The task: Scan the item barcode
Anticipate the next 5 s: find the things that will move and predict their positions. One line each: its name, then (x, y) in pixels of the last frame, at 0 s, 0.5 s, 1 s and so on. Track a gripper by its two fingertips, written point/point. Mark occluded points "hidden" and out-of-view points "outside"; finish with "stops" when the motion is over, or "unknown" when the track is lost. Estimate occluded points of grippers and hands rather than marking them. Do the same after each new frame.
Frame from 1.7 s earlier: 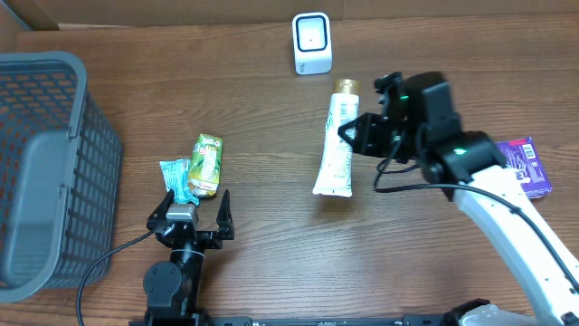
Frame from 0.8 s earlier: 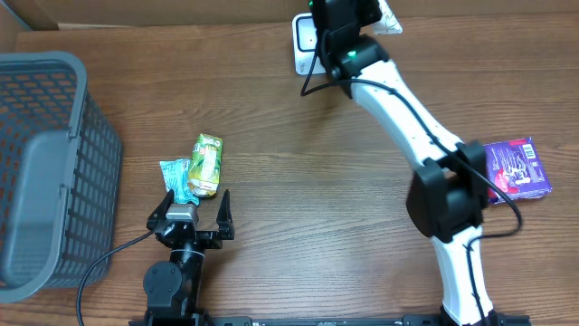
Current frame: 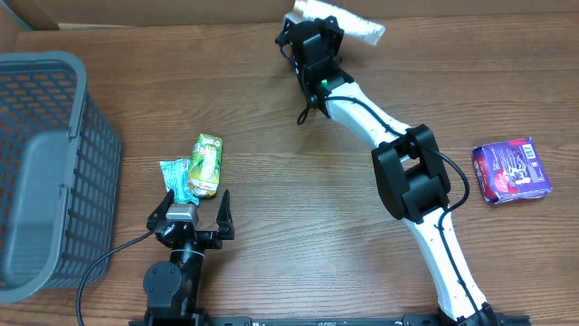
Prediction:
white tube with gold cap: (337, 20) hidden hidden (429, 109) (466, 130) (495, 136) (500, 136) stops
robot's right gripper: (330, 23)/(330, 23) (325, 31)/(326, 31) (326, 22)/(326, 22) (433, 86)/(433, 86) (477, 116)/(479, 120) (462, 116)/(490, 141) (342, 91)/(377, 101) (227, 123)/(263, 123) (196, 150)/(231, 142) (193, 166)/(229, 153) (195, 164)/(231, 152)

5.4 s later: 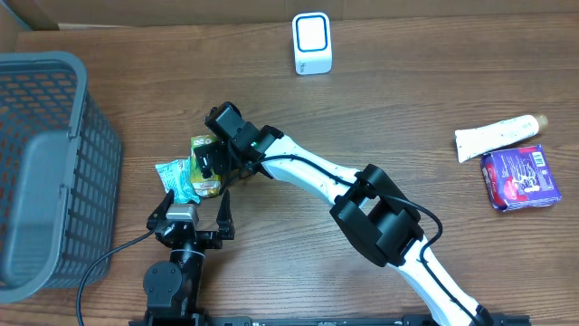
green and yellow pouch: (205, 166) (205, 166) (205, 166) (205, 166) (205, 165) (225, 160) (271, 154) (307, 154) stops
robot's right gripper: (195, 164)/(231, 152) (195, 164)/(231, 151) (195, 164)/(231, 152) (190, 159)/(225, 146) (195, 156)/(219, 146) (210, 153)/(210, 153) (287, 138)/(287, 138) (333, 132)/(350, 133) (327, 113)/(352, 110) (306, 144)/(339, 143) (304, 158)/(334, 159)

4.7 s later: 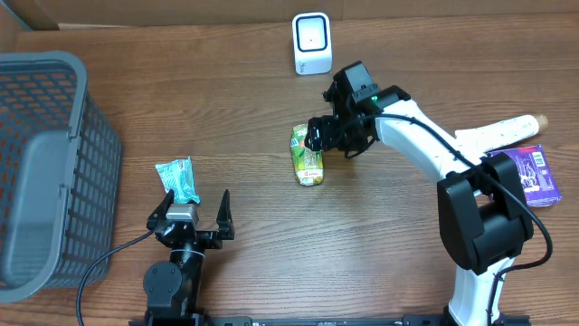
green and yellow pouch: (307, 154) (307, 154) (307, 154) (305, 153) (322, 120) (338, 93) (362, 74) (370, 76) (362, 94) (357, 109) (359, 88)
robot's right gripper: (304, 146)/(335, 146) (304, 157)/(331, 160) (301, 161)/(319, 164) (306, 162)/(306, 162) (326, 126)/(326, 126) (338, 105)/(338, 105) (376, 84)/(376, 84) (376, 91)/(376, 91) (353, 112)/(354, 112) (355, 124)/(355, 124) (365, 101)/(365, 101)

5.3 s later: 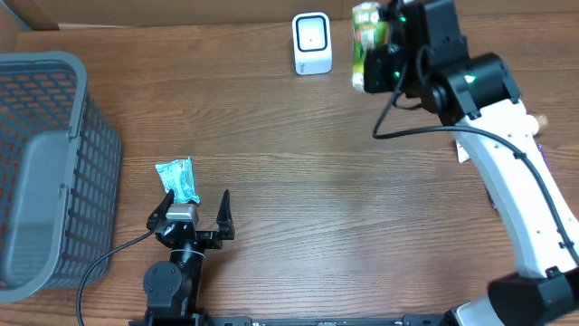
green and yellow pouch: (368, 47) (353, 41) (338, 35) (327, 30) (330, 33) (328, 40) (377, 22) (426, 62) (475, 102) (486, 110) (487, 110)
robot's right gripper: (370, 58)/(370, 58) (340, 36)/(340, 35) (322, 37)/(322, 37) (338, 38)/(338, 38) (339, 38)/(339, 38) (323, 62)/(323, 62) (423, 48)/(423, 48) (478, 86)/(478, 86) (476, 110)/(488, 123) (410, 93)/(435, 106) (302, 100)/(341, 100)

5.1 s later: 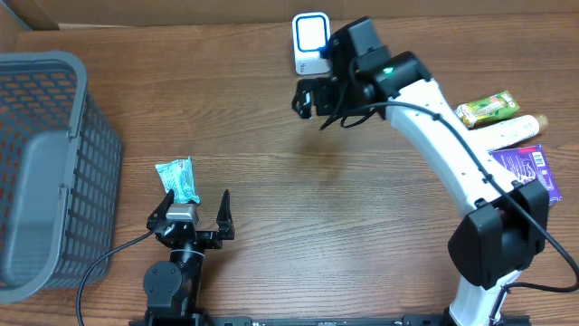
robot's left gripper: (177, 191)/(223, 192) (177, 191)/(223, 192) (177, 191)/(223, 192) (177, 191)/(223, 192) (177, 191)/(223, 192) (177, 191)/(223, 192) (177, 191)/(223, 192) (175, 191)/(222, 192) (158, 199)/(207, 193) (177, 166)/(223, 160) (168, 194)/(206, 171)
robot's right gripper: (292, 108)/(332, 105) (288, 116)/(329, 110) (287, 114)/(328, 108) (287, 115)/(328, 109) (285, 115)/(326, 110) (259, 126)/(300, 116) (211, 142)/(249, 128) (203, 142)/(242, 128) (267, 111)/(307, 109) (266, 122)/(305, 117) (297, 113)/(337, 112)

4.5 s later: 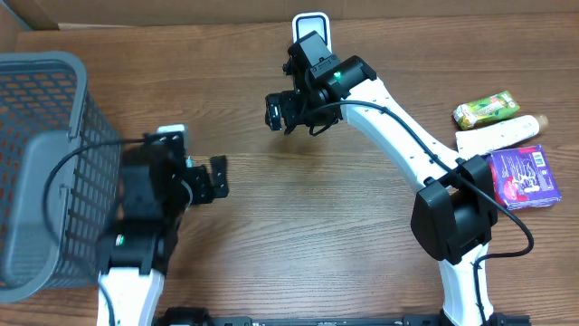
small teal packet: (178, 180) (178, 180) (178, 180) (198, 171) (258, 168) (258, 168) (258, 168) (258, 168) (258, 168) (259, 169) (289, 156)
robot's left gripper: (177, 166)/(223, 160) (168, 194)/(206, 171) (172, 184)/(192, 174) (200, 171)/(200, 171) (273, 157)/(276, 157) (230, 140)/(253, 135) (190, 188)/(214, 178) (177, 229)/(192, 219) (179, 246)/(195, 234) (167, 253)/(205, 225) (167, 253)/(206, 225)
robot's right gripper: (266, 122)/(305, 117) (297, 113)/(337, 112) (306, 112)/(346, 112) (308, 114)/(347, 112) (358, 97)/(397, 104) (341, 103)/(379, 111) (287, 133)/(324, 135) (256, 161)/(285, 165) (250, 171)/(272, 175) (261, 176)/(262, 176) (303, 157)/(313, 153)

